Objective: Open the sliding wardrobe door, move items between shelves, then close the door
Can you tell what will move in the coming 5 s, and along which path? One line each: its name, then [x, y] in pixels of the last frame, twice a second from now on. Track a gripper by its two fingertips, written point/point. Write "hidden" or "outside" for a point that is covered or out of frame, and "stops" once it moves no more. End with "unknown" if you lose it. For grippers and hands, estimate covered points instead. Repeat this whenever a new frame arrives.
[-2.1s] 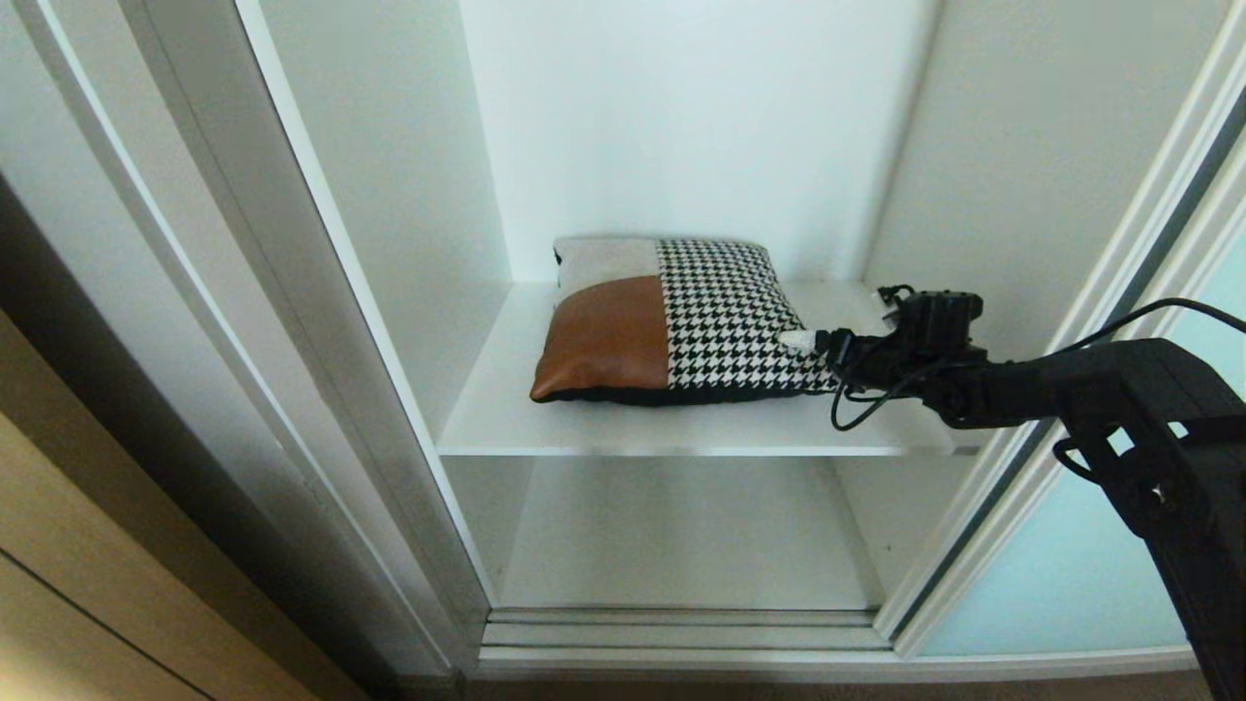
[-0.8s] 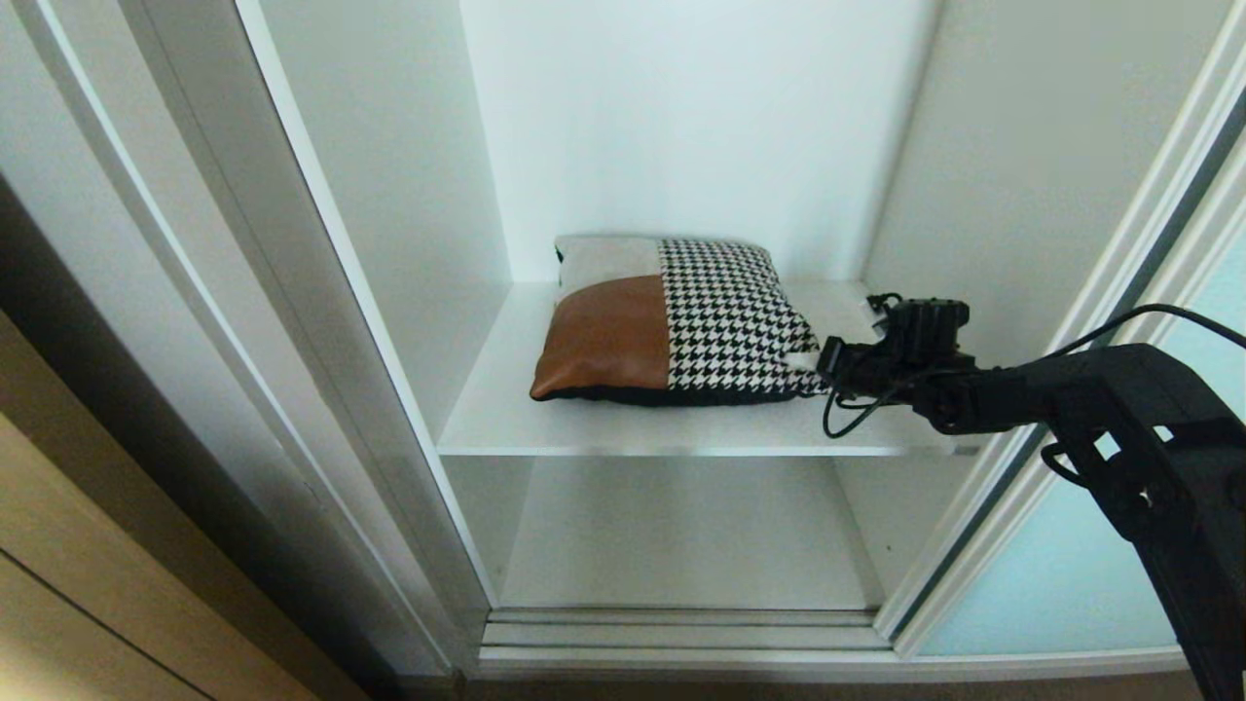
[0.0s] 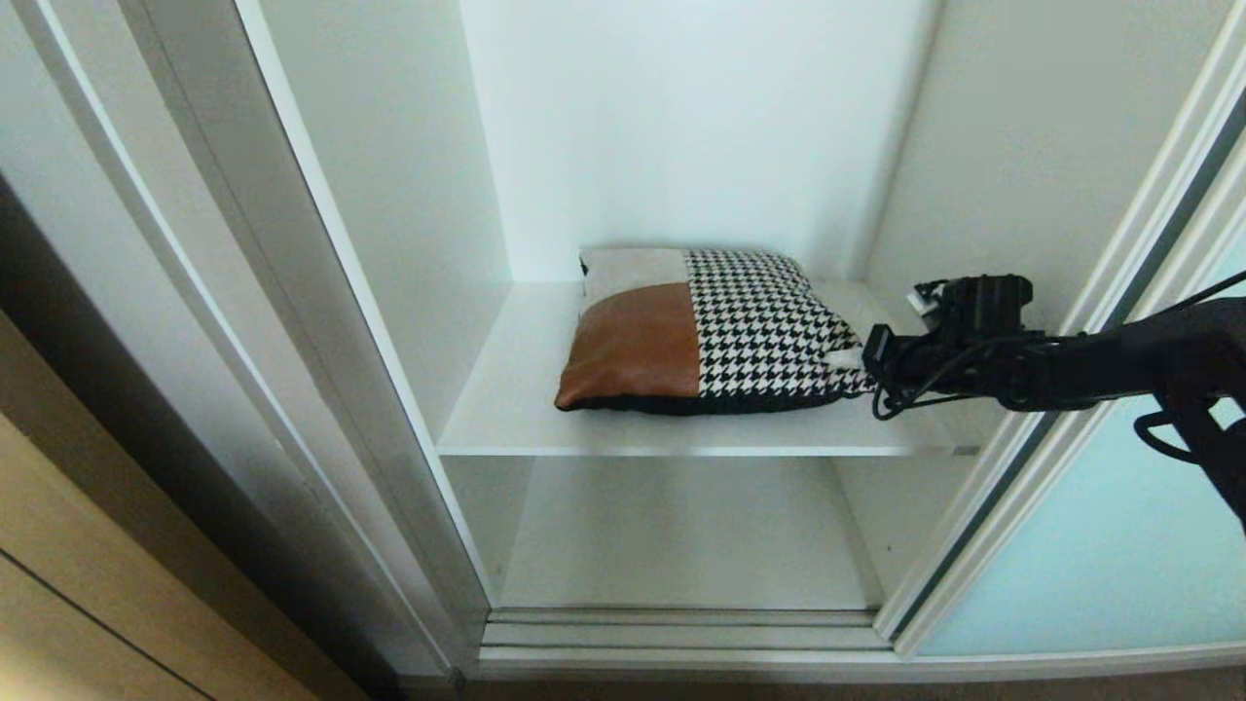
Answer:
brown and houndstooth patchwork cushion: [707, 335] [729, 351] [751, 365] [761, 373] stops
robot's left gripper: outside outside outside outside [136, 557]/[138, 558] [426, 473]/[427, 473] [536, 467]/[537, 467] [556, 438]/[595, 425] [579, 426]/[628, 405] [586, 422]/[638, 399] [592, 402]/[644, 375]
robot's right gripper: [824, 351]/[826, 353] [855, 376]/[857, 378] [886, 379]/[888, 382] [894, 400]/[896, 402] [889, 409]/[892, 411] [893, 400]/[895, 403] [893, 403]/[895, 406] [892, 407]/[894, 409] [896, 405]/[898, 408] [897, 411]/[899, 413] [895, 418]/[897, 420]

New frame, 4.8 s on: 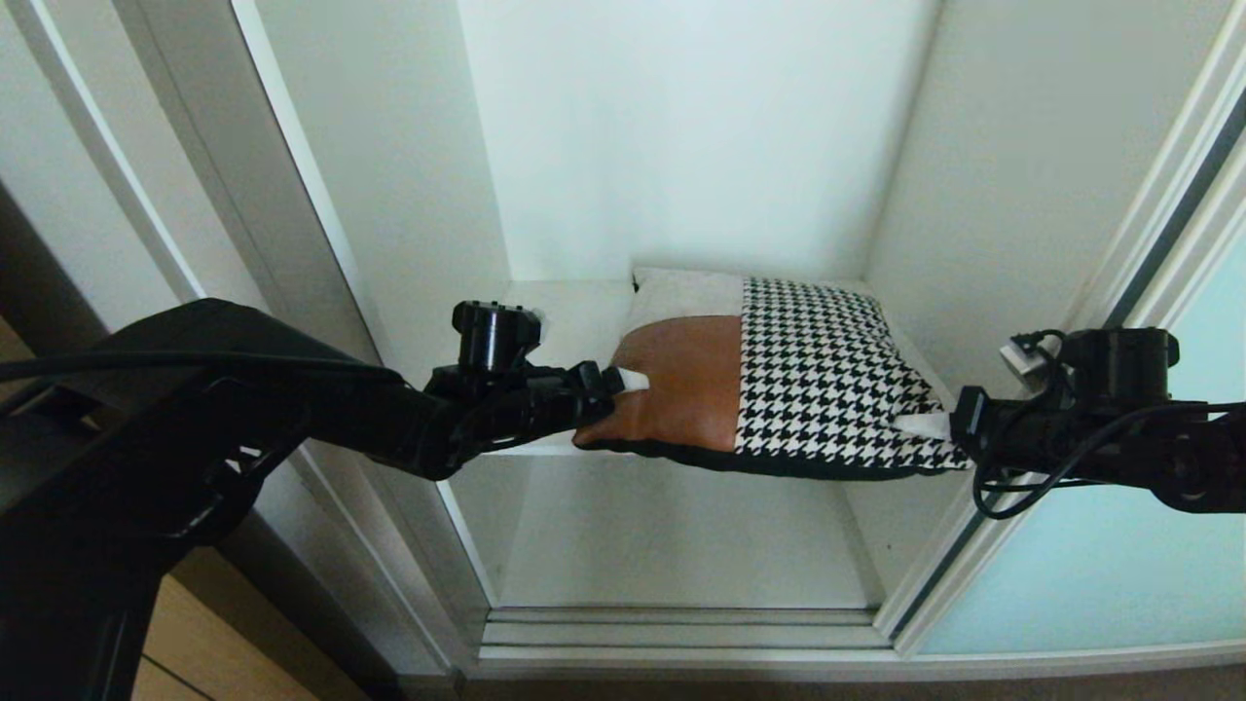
brown and houndstooth patchwork cushion: [765, 380] [766, 382] [767, 384] [766, 392] [766, 417] [782, 464] [816, 514] [842, 561] [839, 583] stops
robot's left gripper: [588, 404]/[640, 377] [595, 409]/[647, 383] [609, 405]/[648, 386] [630, 420]/[634, 418] [630, 425]/[635, 423] [611, 459]/[618, 457] [584, 454]/[591, 452] [579, 476]/[587, 474] [558, 508]/[566, 507] stops
robot's right gripper: [895, 417]/[897, 419] [895, 416]/[897, 418] [895, 416]/[897, 418] [888, 420]/[890, 423] [888, 424]/[890, 426] [914, 457]/[916, 459] [978, 494]/[979, 496] [1014, 563]/[1014, 564] [1021, 559]/[1021, 561] [1034, 551]/[1033, 553] [1030, 550]/[1029, 553]

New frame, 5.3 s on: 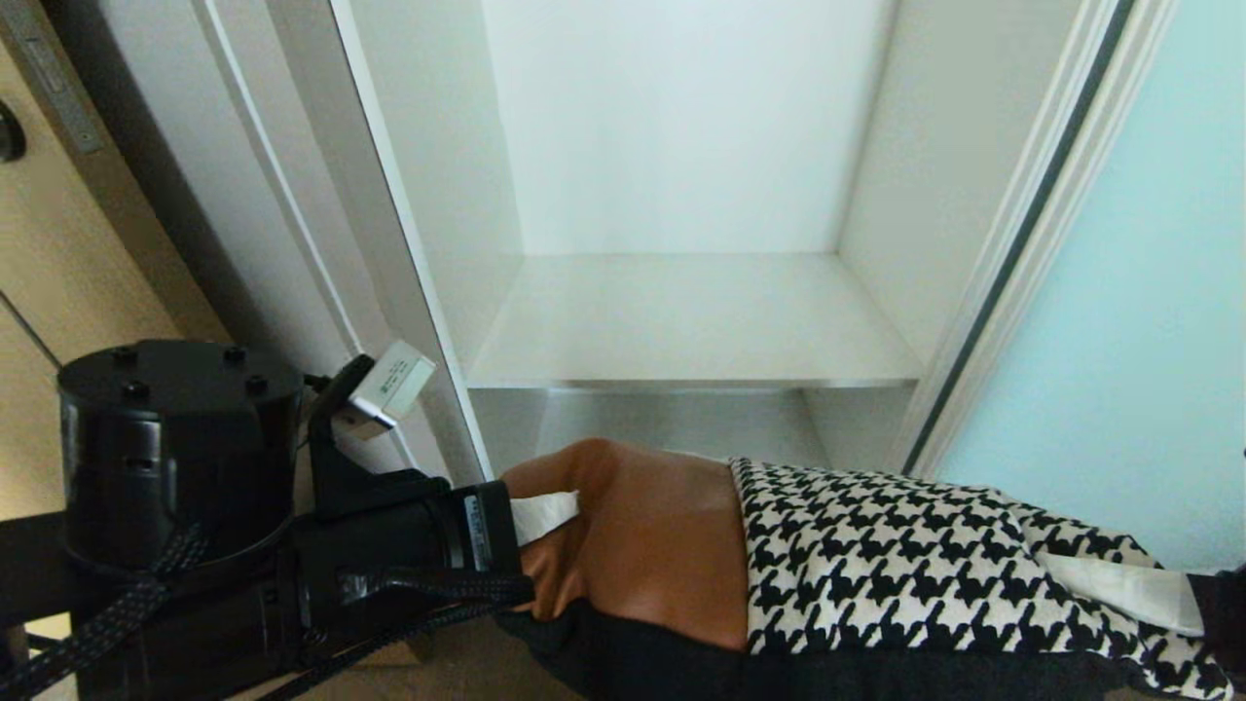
brown and houndstooth patchwork cushion: [845, 586] [844, 594] [833, 594] [830, 593] [828, 592] [823, 590] [811, 580] [799, 571] [792, 565] [788, 562] [774, 548]
robot's left gripper: [562, 499]/[570, 498] [567, 508]/[575, 507] [565, 512]/[574, 511] [558, 517]/[566, 516] [554, 519]/[562, 518] [552, 514]/[560, 513] [566, 531]/[574, 531] [564, 502]/[572, 501] [566, 509]/[574, 507] [567, 511]/[575, 510] [570, 531]/[578, 529]
robot's right gripper: [1035, 545]/[1034, 547] [1030, 549]/[1030, 551] [1021, 560]/[1021, 562] [1014, 561]/[1014, 563] [1011, 559]/[1012, 562] [1009, 560]/[1009, 562] [988, 556]/[989, 558] [966, 530]/[967, 533] [956, 538]/[958, 540] [952, 535]/[953, 537] [928, 527]/[930, 530]

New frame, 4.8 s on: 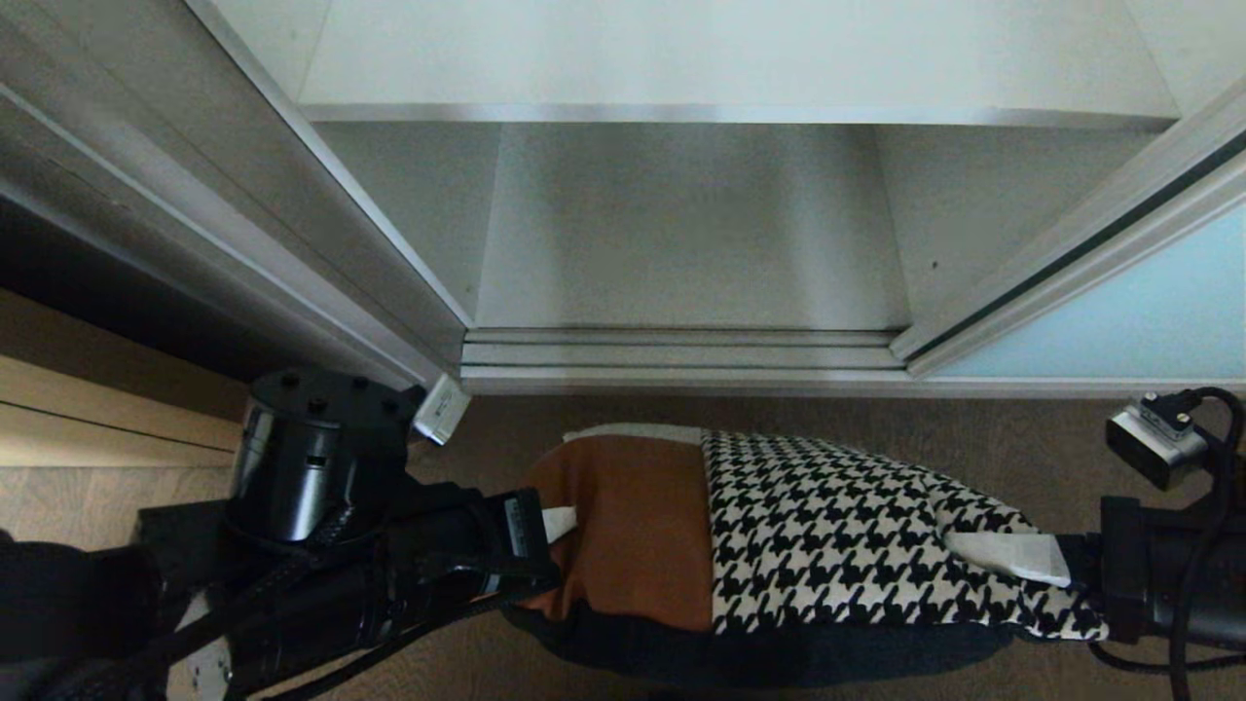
brown and houndstooth patchwork cushion: [783, 557] [761, 535] [733, 400] [711, 356] [691, 372] [688, 366] [686, 345] [680, 327] [675, 322] [678, 309] [671, 312]
robot's left gripper: [566, 520]/[574, 518] [577, 513]/[585, 512] [551, 365]/[558, 361] [549, 344]/[554, 341] [560, 422]/[565, 419] [563, 440]/[568, 437] [562, 405]/[566, 403] [564, 385]/[569, 383] [567, 397]/[571, 394] [570, 361]/[574, 359] [565, 382]/[569, 379]
robot's right gripper: [944, 531]/[945, 534] [904, 503]/[906, 506] [861, 363]/[862, 366] [842, 354]/[843, 356] [818, 411]/[820, 412] [817, 412]/[820, 414] [812, 388]/[814, 389] [803, 367]/[805, 369] [789, 372]/[791, 374] [789, 350]/[791, 351] [784, 362]/[786, 364]

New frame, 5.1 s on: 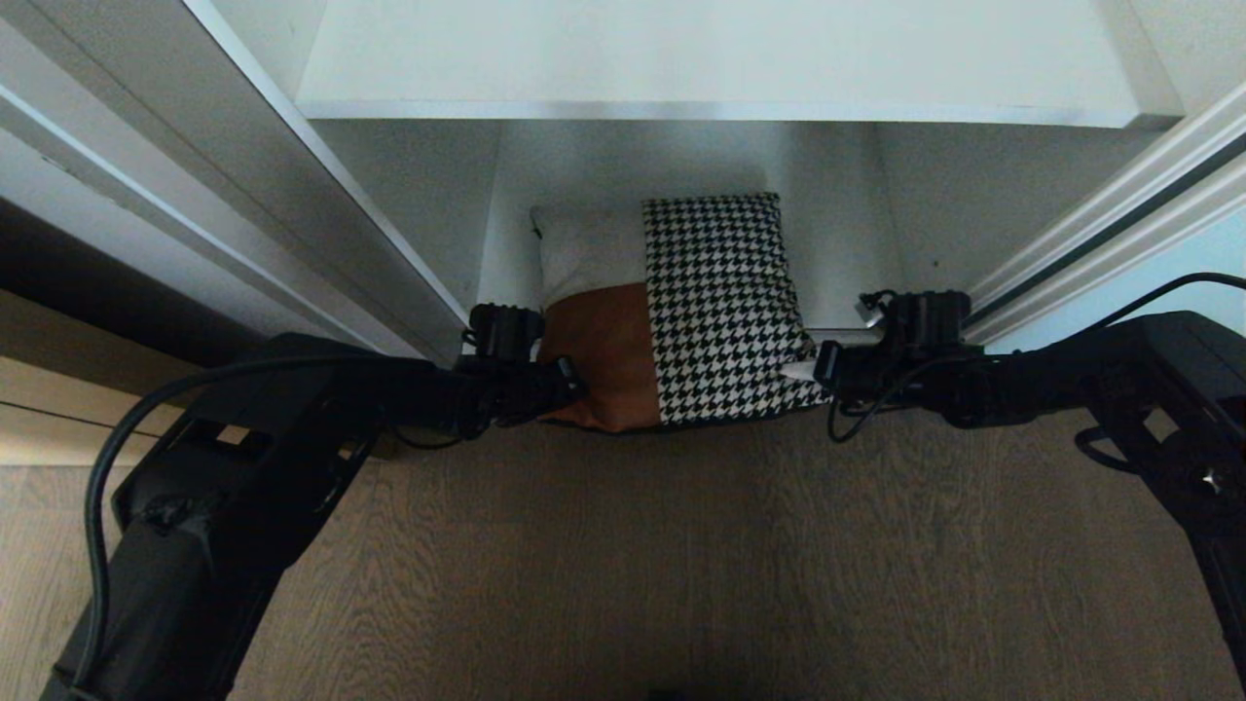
robot's left gripper: [565, 387]/[570, 384] [569, 394]/[574, 392] [576, 390]/[581, 388] [576, 392]/[581, 389] [569, 384]/[573, 382] [560, 343]/[564, 340] [554, 358]/[559, 356] [545, 361]/[553, 358] [515, 346]/[554, 329] [504, 338]/[557, 315] [561, 363]/[589, 347]
robot's right gripper: [782, 365]/[784, 366] [782, 365]/[783, 367] [785, 363]/[787, 364] [784, 365]/[786, 367] [776, 368]/[778, 369] [766, 376]/[768, 377] stops

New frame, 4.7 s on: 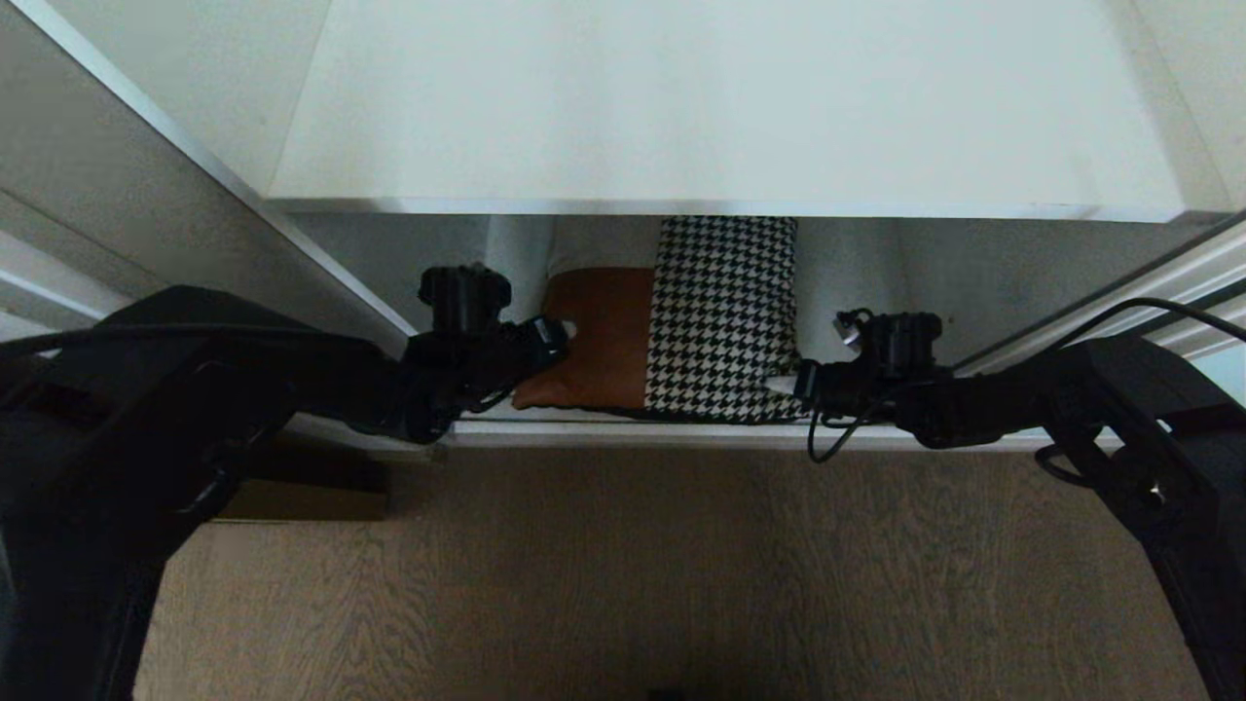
robot's left gripper: [523, 349]/[571, 327] [601, 399]/[602, 398] [598, 438]/[599, 438] [586, 425]/[587, 425] [573, 363]/[574, 363] [574, 375]/[575, 375] [576, 388]/[577, 388] stops
robot's right gripper: [763, 379]/[765, 380] [763, 379]/[766, 380] [765, 375]/[768, 376] [765, 375]/[768, 376] [766, 373]/[768, 374] [762, 369]/[773, 376] [761, 357]/[789, 374] [773, 353]/[805, 372] [791, 380]/[792, 381] [752, 445]/[753, 445] [718, 491]/[719, 491]

